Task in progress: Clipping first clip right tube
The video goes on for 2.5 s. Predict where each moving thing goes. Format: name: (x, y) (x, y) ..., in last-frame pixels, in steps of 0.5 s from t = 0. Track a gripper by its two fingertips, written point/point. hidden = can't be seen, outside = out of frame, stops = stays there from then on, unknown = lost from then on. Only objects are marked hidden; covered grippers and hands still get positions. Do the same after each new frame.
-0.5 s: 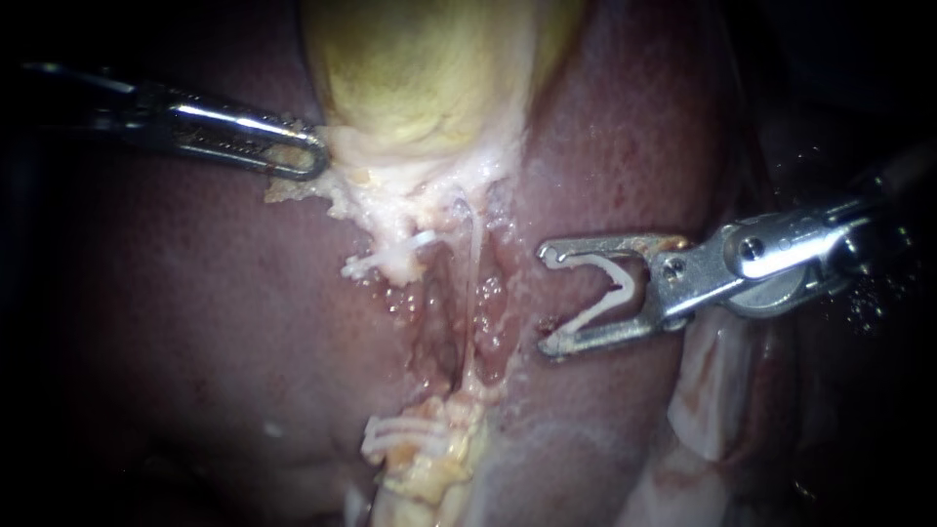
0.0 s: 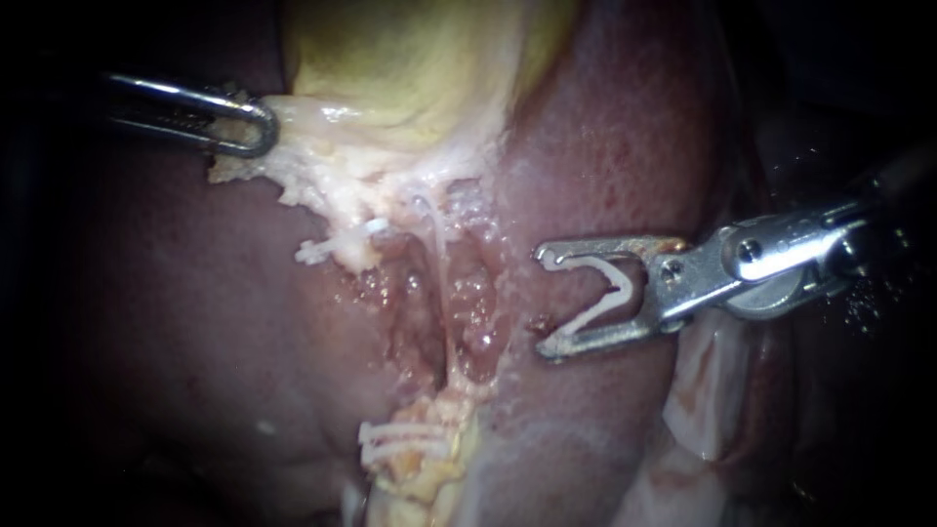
white surgical clip: (590, 294) (531, 320) (473, 346) (458, 388) (451, 385) (451, 384)
right gripper: (537, 255)/(539, 348) (480, 287)/(484, 370) (423, 319)/(430, 391) (403, 365)/(414, 442) (397, 378)/(401, 419) (397, 386)/(400, 400)

